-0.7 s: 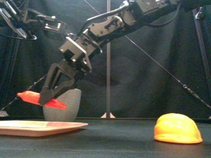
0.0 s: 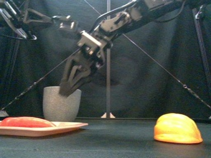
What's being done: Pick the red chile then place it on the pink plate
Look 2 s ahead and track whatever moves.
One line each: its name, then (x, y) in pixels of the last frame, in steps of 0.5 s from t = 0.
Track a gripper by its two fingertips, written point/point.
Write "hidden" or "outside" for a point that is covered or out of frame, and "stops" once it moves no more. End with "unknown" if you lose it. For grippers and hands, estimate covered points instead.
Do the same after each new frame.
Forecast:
left gripper: (54, 20)/(54, 18) (54, 26)/(54, 23) stops
right gripper: (61, 94)/(65, 96) (107, 46)/(106, 52) (154, 16)/(151, 24) (167, 12)/(162, 20) (168, 13)/(165, 20)

